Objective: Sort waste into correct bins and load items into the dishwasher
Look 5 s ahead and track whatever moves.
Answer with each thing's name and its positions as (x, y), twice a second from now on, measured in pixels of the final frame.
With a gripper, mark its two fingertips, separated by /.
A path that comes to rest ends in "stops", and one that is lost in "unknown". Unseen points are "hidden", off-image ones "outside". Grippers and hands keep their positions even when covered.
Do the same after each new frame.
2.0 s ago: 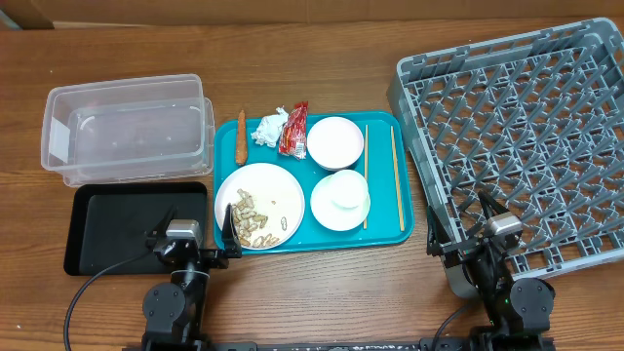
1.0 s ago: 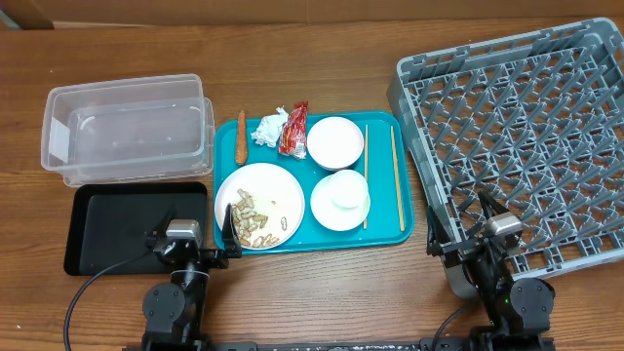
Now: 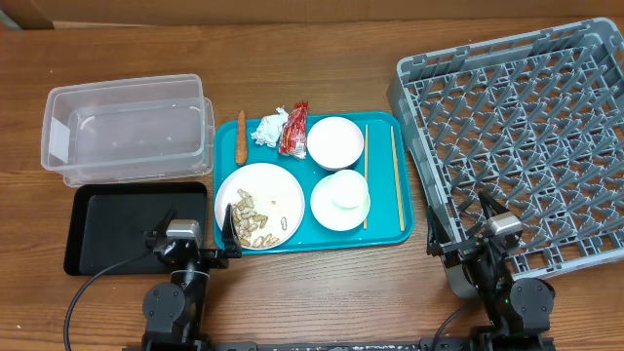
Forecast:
white cup: (347, 189) (347, 189) (347, 189) (347, 189) (347, 189) (347, 189) (336, 165) (318, 126) (320, 123) (329, 130) (364, 131)
robot's left gripper: (177, 206)/(229, 207) (181, 204)/(232, 206) (192, 193)/(246, 210) (216, 135)/(267, 162) (288, 164)/(338, 180) (319, 174)/(348, 181) (331, 182)/(331, 182) (291, 118)/(291, 118) (311, 129)/(311, 129) (316, 131)/(316, 131) (320, 135)/(321, 133)
robot's right gripper: (429, 206)/(479, 191) (425, 208)/(473, 191) (440, 208)/(488, 193) (416, 168)/(457, 164) (451, 149)/(499, 169) (454, 156)/(502, 178) (451, 160)/(499, 182) (403, 141)/(432, 138) (349, 162)/(358, 130) (337, 163)/(343, 134) (336, 157)/(343, 131)

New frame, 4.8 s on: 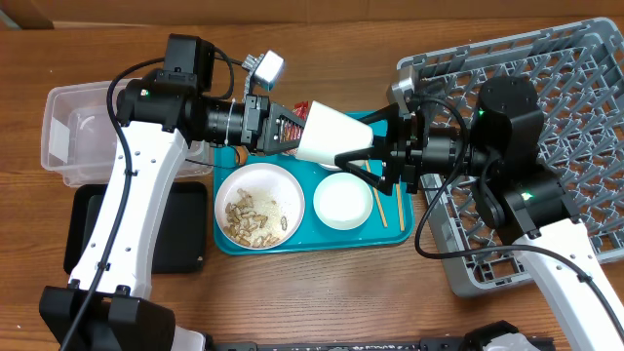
white cup: (333, 135) (409, 127) (466, 157) (504, 198) (499, 197) (493, 197) stops
white bowl: (343, 201) (343, 201) (343, 201) (343, 201) (343, 201) (343, 201) (343, 201) (350, 210) (411, 166) (473, 122) (534, 78)
robot's left gripper: (321, 134)/(321, 134) (298, 134)/(312, 123) (264, 141)/(292, 128) (262, 145)/(291, 133) (277, 180)/(311, 182) (242, 188)/(270, 185) (101, 220)/(163, 184) (98, 223)/(160, 186) (101, 217)/(162, 181) (105, 211)/(166, 177) (110, 205)/(170, 172)
robot's right gripper: (335, 162)/(342, 130) (385, 139)/(403, 127) (492, 176)/(519, 193) (492, 181)/(526, 206) (483, 134)/(520, 154) (389, 174)/(417, 175) (362, 205)/(384, 203) (380, 210)/(380, 210) (448, 110)/(448, 110) (558, 89)/(558, 89) (550, 95)/(550, 95)

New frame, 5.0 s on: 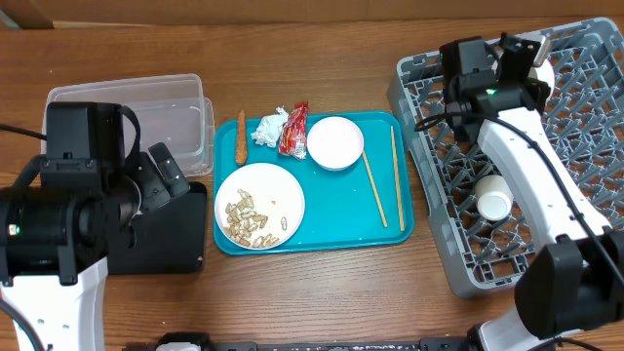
white bowl: (534, 78) (532, 86) (524, 96) (513, 104) (494, 108) (488, 105) (518, 97) (535, 102) (521, 103) (507, 104) (492, 105)
robot's left gripper: (110, 205)/(170, 172) (119, 189)/(177, 156) (96, 230)/(155, 189) (73, 275)/(134, 228) stops
robot's right gripper: (550, 95)/(550, 95) (549, 100)/(550, 100) (534, 111)/(535, 111) (529, 116)/(529, 116) (493, 119)/(496, 119) (503, 111)/(503, 111) (549, 109)/(549, 109) (550, 115)/(550, 115) (548, 110)/(548, 110) (545, 116)/(545, 116) (510, 110)/(510, 110)

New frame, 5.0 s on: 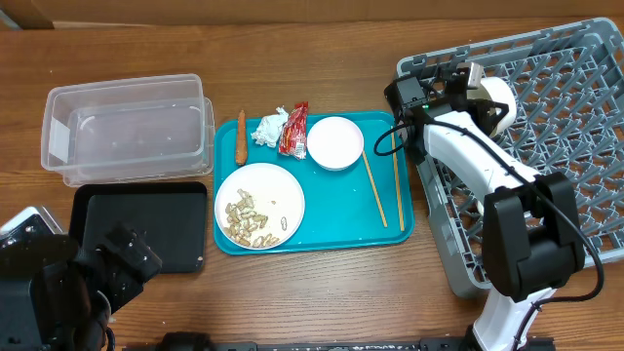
white bowl: (492, 105) (501, 109) (510, 113) (494, 127) (489, 130) (489, 130) (489, 130) (489, 130) (489, 130) (489, 130) hidden
pink bowl: (335, 142) (335, 142) (335, 142) (335, 142) (335, 142) (336, 148) (367, 146) (517, 108) (601, 83) (583, 86) (569, 92)
robot's right gripper: (510, 110)/(510, 110) (551, 113)/(551, 113) (527, 117)/(530, 117) (451, 106)/(484, 107) (351, 146)/(372, 150) (345, 162)/(356, 168) (381, 144)/(381, 144) (577, 94)/(577, 94) (608, 103)/(608, 103) (596, 96)/(596, 96) (553, 89)/(574, 87)

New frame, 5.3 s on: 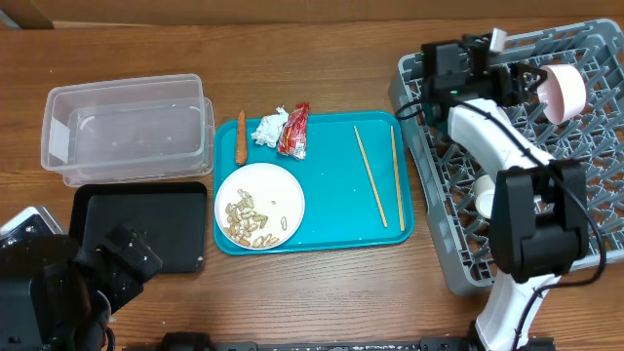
wooden chopstick: (371, 176) (371, 176) (371, 176) (370, 172) (370, 153) (424, 120) (433, 130) stops
wooden chopstick: (397, 178) (397, 178) (397, 178) (397, 178) (397, 178) (397, 178) (397, 178) (397, 178) (389, 180) (383, 180) (384, 179)
robot's right gripper: (519, 79)/(546, 76) (396, 109)/(432, 101) (354, 172)/(379, 169) (366, 189)/(379, 186) (376, 158)/(376, 158) (439, 124)/(439, 124) (427, 140)/(440, 137) (385, 164)/(405, 161) (389, 189)/(402, 188) (386, 192)/(386, 192) (385, 181)/(391, 181)

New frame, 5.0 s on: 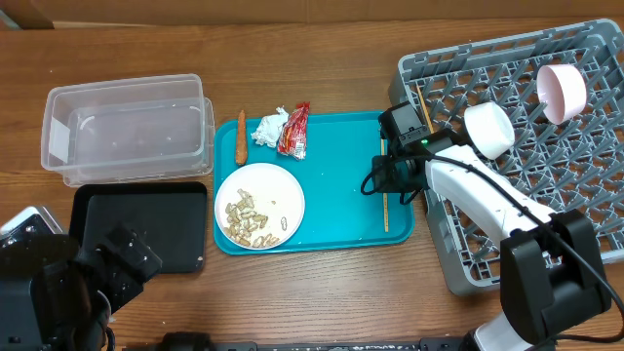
wooden chopstick: (384, 179) (381, 180) (397, 115) (427, 115) (430, 134) stops
robot's left gripper: (73, 275)/(134, 228) (73, 275)/(134, 228) (73, 275)/(134, 228) (73, 274)/(134, 228) (73, 275)/(134, 228) (73, 275)/(134, 228) (73, 275)/(134, 228) (73, 275)/(134, 228) (73, 275)/(134, 228) (73, 275)/(134, 228) (93, 206)/(147, 165)
robot's right gripper: (385, 181)/(391, 181) (383, 193)/(385, 192) (393, 139)/(393, 139) (440, 124)/(443, 123) (393, 128)/(424, 116) (391, 153)/(450, 123) (503, 177)/(584, 164) (454, 198)/(512, 190) (434, 203)/(485, 192) stops

